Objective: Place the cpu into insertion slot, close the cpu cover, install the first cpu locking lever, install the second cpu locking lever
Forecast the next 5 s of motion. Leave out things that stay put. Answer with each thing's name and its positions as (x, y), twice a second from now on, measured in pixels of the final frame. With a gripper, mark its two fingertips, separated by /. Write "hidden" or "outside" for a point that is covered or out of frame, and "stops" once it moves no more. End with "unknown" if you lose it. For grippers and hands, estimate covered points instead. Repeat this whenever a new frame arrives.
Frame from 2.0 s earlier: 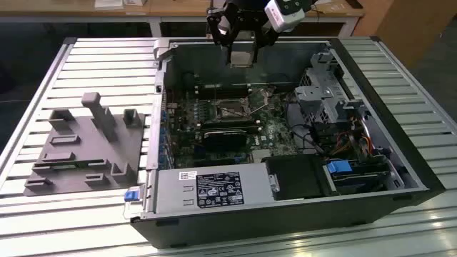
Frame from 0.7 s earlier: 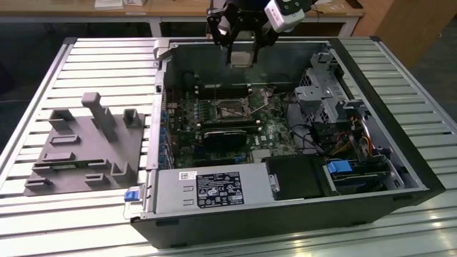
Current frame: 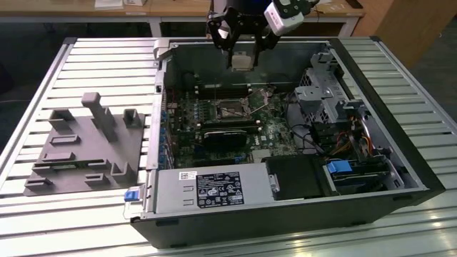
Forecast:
silver CPU chip: (241, 63) (243, 65) (242, 68) (241, 71) (241, 73) (241, 76) (240, 79) (240, 81) (239, 83) (239, 85) (238, 87)
gripper: (252, 70)/(232, 70) (253, 72)/(233, 72) (252, 74)/(232, 75) (252, 77)/(232, 77) (251, 80)/(231, 81) (251, 82)/(231, 83) (250, 84)/(231, 85) (249, 86)/(230, 87) (249, 88)/(230, 89) (248, 90)/(230, 90) (247, 92)/(229, 92)

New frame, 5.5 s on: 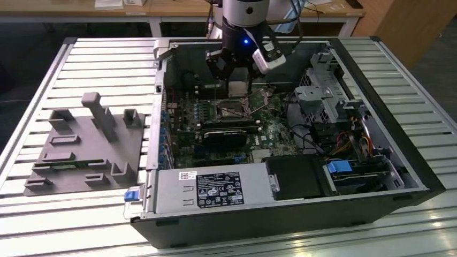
gripper: (247, 93)/(229, 94) (246, 94)/(228, 95) (246, 96)/(228, 96) (246, 96)/(228, 96) (247, 97)/(229, 95) (247, 98)/(229, 95) (247, 98)/(230, 95) (248, 99)/(230, 95) stops

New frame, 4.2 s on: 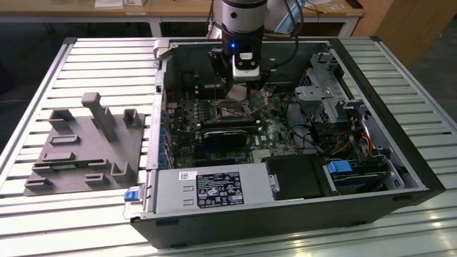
gripper: (248, 101)/(231, 94) (248, 102)/(232, 94) (248, 103)/(233, 94) (247, 103)/(234, 94) (247, 104)/(234, 94) (246, 105)/(235, 95) (246, 106)/(236, 95) (245, 107)/(237, 95) (244, 108)/(237, 96) stops

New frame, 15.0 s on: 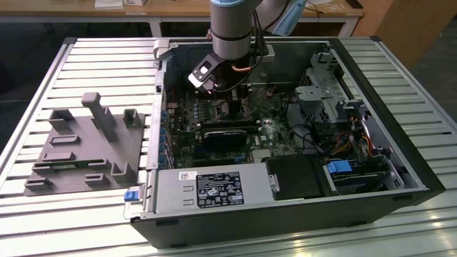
gripper: (233, 119)/(231, 105) (234, 118)/(231, 103) (234, 117)/(232, 102) (234, 117)/(232, 102) (233, 115)/(232, 104) (233, 112)/(232, 108) stops

